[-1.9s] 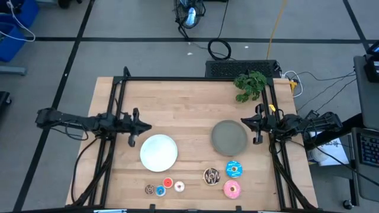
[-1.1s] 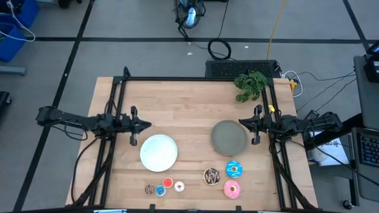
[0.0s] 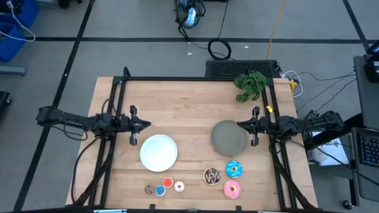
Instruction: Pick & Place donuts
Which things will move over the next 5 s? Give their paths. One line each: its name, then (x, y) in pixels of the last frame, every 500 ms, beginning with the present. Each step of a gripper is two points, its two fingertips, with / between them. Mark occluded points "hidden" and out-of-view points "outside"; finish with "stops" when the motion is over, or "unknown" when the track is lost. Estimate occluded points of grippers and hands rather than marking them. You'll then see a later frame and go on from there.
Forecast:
robot's left gripper: (152, 123)/(152, 124) (152, 123)/(152, 124) (152, 119)/(152, 120) (152, 118)/(152, 119) stops
robot's right gripper: (236, 124)/(236, 124) (239, 128)/(239, 128) (234, 144)/(234, 144) (232, 173)/(232, 173) (217, 173)/(217, 173) (209, 171)/(209, 171) (210, 175)/(208, 167) (209, 174)/(207, 163) (209, 174)/(207, 164) stops

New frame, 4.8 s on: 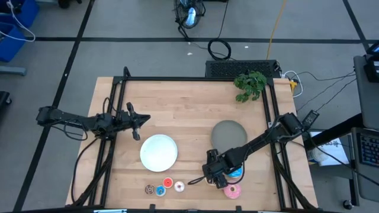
large chocolate striped donut: (213, 177) (213, 173) hidden hidden hidden (217, 138) (220, 135) (225, 129) stops
robot's right gripper: (212, 176)/(209, 166) (209, 171)/(209, 167) (214, 168)/(214, 166) (220, 159)/(220, 156) (220, 157)/(220, 155) (217, 141)/(217, 138) (219, 134)/(219, 133) (222, 125)/(223, 123) (226, 125)/(227, 124) stops

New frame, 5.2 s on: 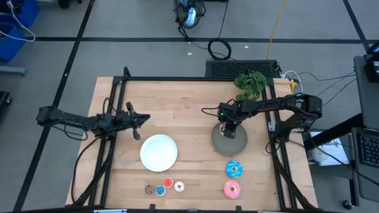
robot's right gripper: (226, 127)/(227, 124) (226, 128)/(228, 121) (227, 124)/(229, 117) (236, 128)/(238, 122) (241, 153)/(241, 153) (236, 158)/(236, 157) (232, 160)/(232, 160) (229, 163)/(229, 163) (235, 161)/(235, 161) (232, 168)/(233, 160) (236, 169)/(238, 159)

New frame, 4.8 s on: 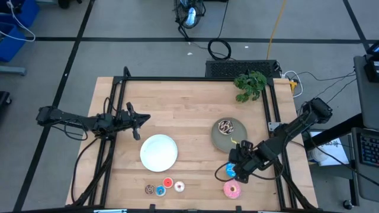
large blue frosted donut: (234, 169) (234, 169) (234, 169) (234, 169) (234, 169) (235, 169) (235, 169) (235, 168) (236, 154) (235, 145) (233, 141)
robot's right gripper: (234, 169)/(236, 159) (234, 167)/(237, 158) (233, 167)/(236, 158) (235, 168)/(237, 159) (235, 168)/(236, 161) (235, 166)/(236, 163) (234, 167)/(234, 165) (234, 166)/(234, 164) (237, 150)/(237, 149) (238, 141)/(239, 140) (236, 140)/(236, 139)

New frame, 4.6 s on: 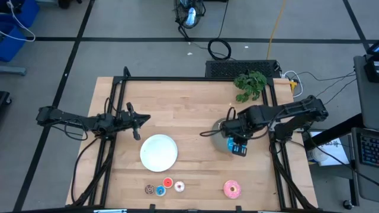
large blue frosted donut: (235, 144) (233, 140) (231, 137) (231, 133) (236, 135) (238, 136) stops
robot's right gripper: (238, 140)/(238, 139) (236, 139)/(236, 138) (233, 133)/(234, 132) (230, 128)/(230, 127) (238, 133)/(238, 132) (239, 134)/(239, 133) (240, 134)/(241, 130) (240, 136)/(242, 127) (240, 131)/(242, 121) (238, 134)/(241, 127) (241, 146)/(241, 146)

